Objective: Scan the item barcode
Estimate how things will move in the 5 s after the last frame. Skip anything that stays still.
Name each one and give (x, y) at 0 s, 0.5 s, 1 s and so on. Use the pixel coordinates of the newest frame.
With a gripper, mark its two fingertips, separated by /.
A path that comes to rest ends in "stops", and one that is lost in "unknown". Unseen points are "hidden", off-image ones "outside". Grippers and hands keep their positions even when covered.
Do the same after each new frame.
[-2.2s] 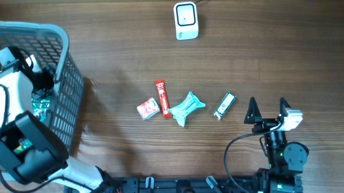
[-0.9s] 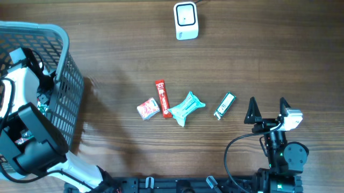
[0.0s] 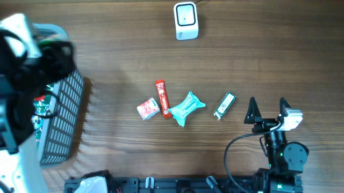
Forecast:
green-lidded jar: (49, 44) hidden hidden (205, 95) stops
green 3M glove bag: (30, 118) (30, 118) (30, 118) (30, 118) (30, 118) (30, 118) (30, 118) (30, 118) (30, 118) (55, 107) (116, 97)
left gripper: (48, 53)/(62, 42) (180, 79)/(188, 65) (202, 90)/(215, 92) (188, 90)/(201, 86) (124, 90)/(134, 71) (3, 110)/(12, 91) (33, 117)/(38, 99) (37, 117)/(42, 98) (37, 110)/(41, 102) (57, 103)/(60, 97) (112, 100)/(114, 94)

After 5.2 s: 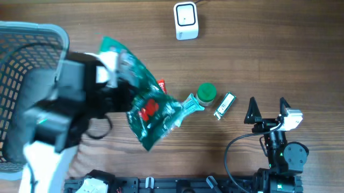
green 3M glove bag: (141, 93) (164, 103) (178, 109) stops
left gripper: (134, 99)/(135, 93) (160, 106)/(162, 94) (141, 74)/(162, 64) (64, 2)/(125, 1) (25, 14)/(96, 12) (7, 77)/(51, 73) outside outside outside (27, 152)/(91, 160) (52, 136)/(106, 145)
right gripper: (253, 97)/(282, 98) (253, 97)/(282, 98) (253, 97)/(282, 98) (253, 97)/(282, 98) (253, 97)/(282, 98) (253, 97)/(282, 98) (253, 97)/(282, 98) (240, 105)/(259, 102) (227, 115)/(237, 109) (224, 118)/(232, 112) (221, 115)/(226, 106)

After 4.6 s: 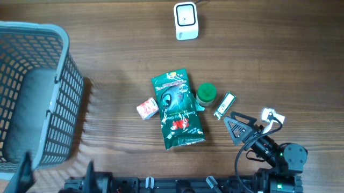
green-lidded jar: (206, 94) (206, 94) (206, 94) (206, 94) (206, 94) (206, 94) (206, 91) (204, 92) (198, 94) (195, 92) (193, 88)
left gripper: (27, 152)/(91, 160) (56, 134)/(108, 143) (85, 115)/(125, 125) (88, 116)/(127, 125) (90, 117)/(128, 127) (91, 119)/(129, 128) (91, 120)/(129, 129) (91, 120)/(129, 129) (94, 127)/(130, 136) (95, 130)/(131, 138) (95, 130)/(131, 138)
right gripper: (224, 117)/(232, 112) (221, 115)/(225, 106) (217, 113)/(218, 99) (205, 103)/(218, 94) (196, 98)/(219, 93) (194, 100)/(218, 96) (195, 95)/(217, 94) (193, 94)/(214, 96) (188, 94)/(208, 99) (184, 92)/(204, 97) (182, 88)/(202, 93)

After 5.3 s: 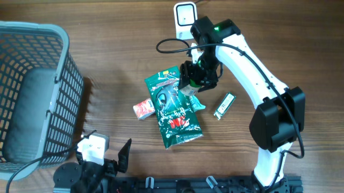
green-lidded jar: (192, 86) hidden hidden hidden hidden (337, 77) stops
small green and white pack: (225, 106) (225, 106) (225, 106) (225, 106) (225, 106) (225, 106) (225, 106) (225, 106) (225, 106) hidden (233, 108)
right gripper: (181, 86)/(200, 90) (179, 57)/(197, 59) (174, 17)/(189, 15) (229, 38)/(244, 40) (285, 59)/(300, 65) (321, 78)/(336, 86) (279, 88)/(297, 94) (236, 97)/(257, 102) (214, 107)/(236, 112) (218, 109)/(243, 115) (219, 103)/(248, 107)

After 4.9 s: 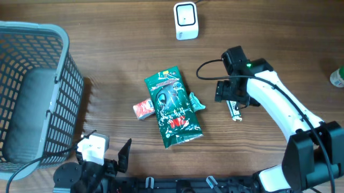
small green and white pack: (233, 108) (235, 110) (231, 109) (226, 107) (215, 99) (203, 89) (190, 79) (195, 38) (202, 10) (204, 14) hidden
right gripper: (218, 100)/(248, 104) (220, 115)/(247, 117) (220, 113)/(240, 115) (220, 111)/(233, 112) (211, 103)/(220, 103) (200, 94)/(207, 91) (189, 84)/(193, 79) (192, 43)/(198, 38) (197, 14)/(206, 11) (199, 18)/(209, 13) (272, 56)/(284, 58)

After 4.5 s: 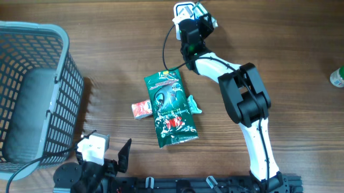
green 3M glove bag: (170, 107) (170, 107) (170, 107) (170, 107) (170, 107) (164, 102) (158, 95) (165, 100) (181, 115) (179, 120) (180, 110)
small green and white pack: (204, 14) hidden (319, 66) stops
right gripper: (199, 18)/(209, 13) (272, 56)/(284, 58) (275, 33)/(283, 26) (203, 73)/(206, 58) (175, 96)/(178, 86) (171, 99)/(175, 92) (169, 100)/(174, 94) (177, 105)/(181, 101) (190, 115)/(193, 112) (193, 111)/(197, 108) (188, 93)/(193, 88)

